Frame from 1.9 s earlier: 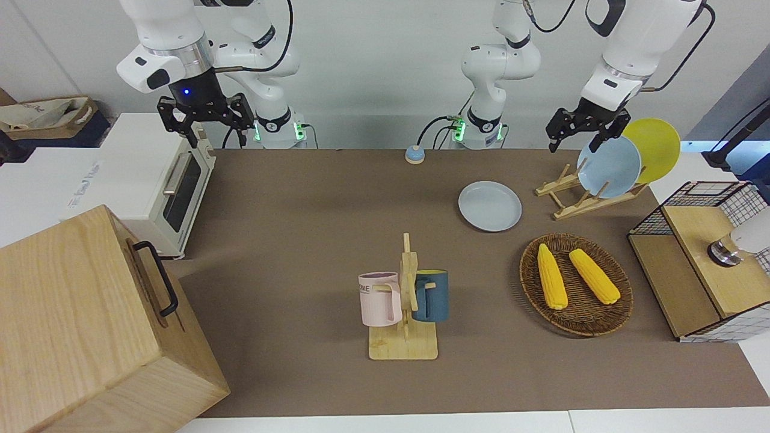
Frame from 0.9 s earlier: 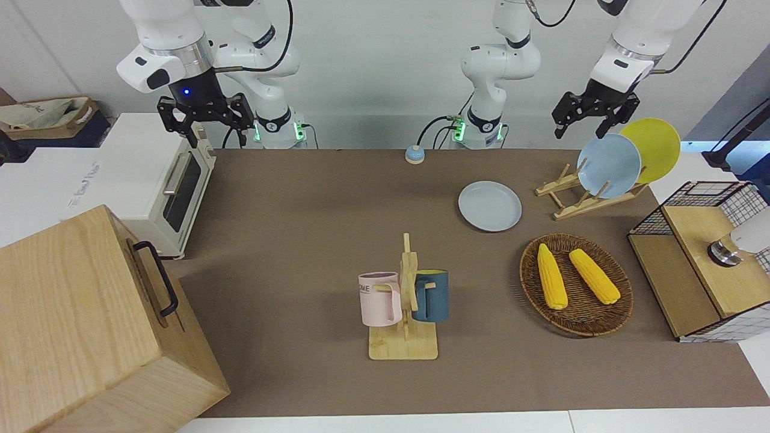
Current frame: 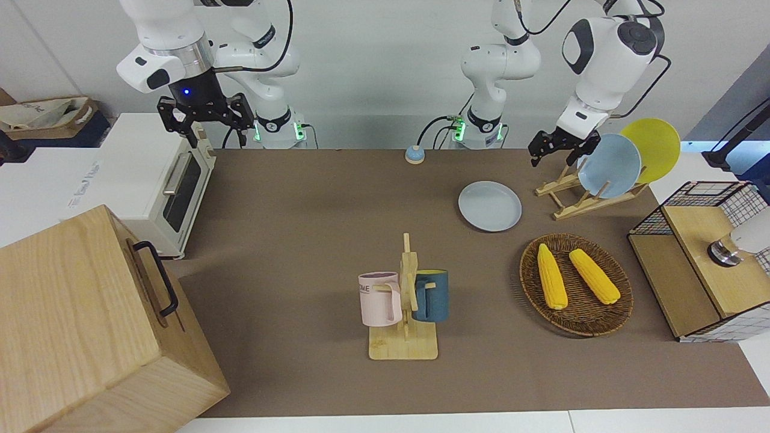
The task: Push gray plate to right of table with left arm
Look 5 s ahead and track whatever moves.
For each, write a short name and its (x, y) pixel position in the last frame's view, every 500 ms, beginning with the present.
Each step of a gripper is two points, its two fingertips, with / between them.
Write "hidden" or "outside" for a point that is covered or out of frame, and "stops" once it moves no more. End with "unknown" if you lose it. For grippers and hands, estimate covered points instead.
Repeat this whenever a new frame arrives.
gray plate: (490, 206) (490, 206) (490, 206) (490, 205) (491, 205) (491, 204) (489, 204) (460, 204) (436, 203) (417, 204) (405, 204)
right gripper: (534, 166)/(569, 166) (515, 187)/(547, 187) (508, 196)/(538, 196) (508, 202)/(532, 202) (513, 204)/(522, 204) (515, 204)/(519, 204) (513, 204)/(517, 204) (484, 203)/(488, 203) (460, 201)/(464, 201) (441, 201)/(444, 201) (429, 201)/(432, 201)

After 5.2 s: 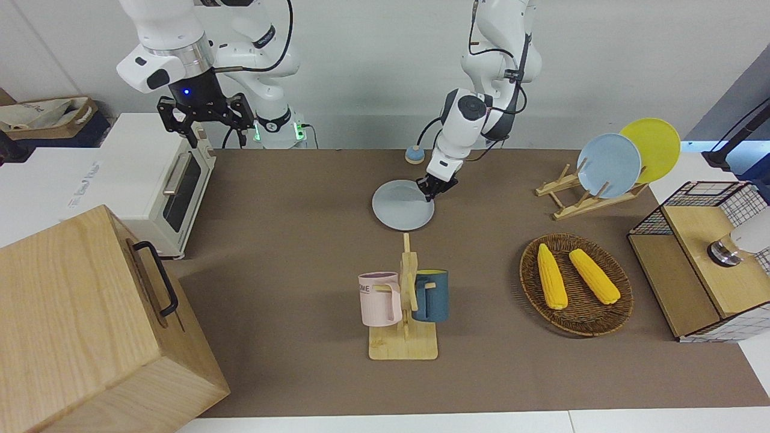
gray plate: (403, 204) (372, 204) (365, 204) (352, 207) stops
right gripper: (427, 201)/(430, 201) (396, 198)/(400, 198) (389, 198)/(391, 198) (376, 200)/(379, 200) (372, 200)/(374, 200) (369, 200)/(375, 199) (365, 202)/(382, 198) (364, 202)/(390, 196) (369, 201)/(398, 193) (398, 195)/(429, 187) (446, 185)/(480, 178)

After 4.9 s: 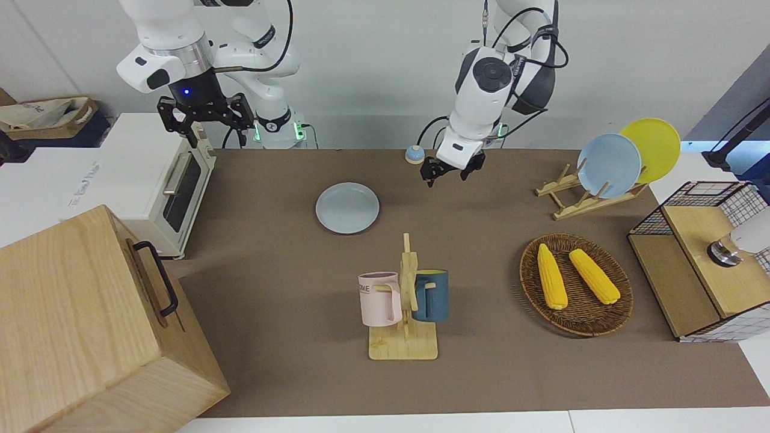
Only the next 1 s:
right gripper: (430, 186)/(463, 179) (492, 179)/(527, 177) (533, 169)/(571, 168)

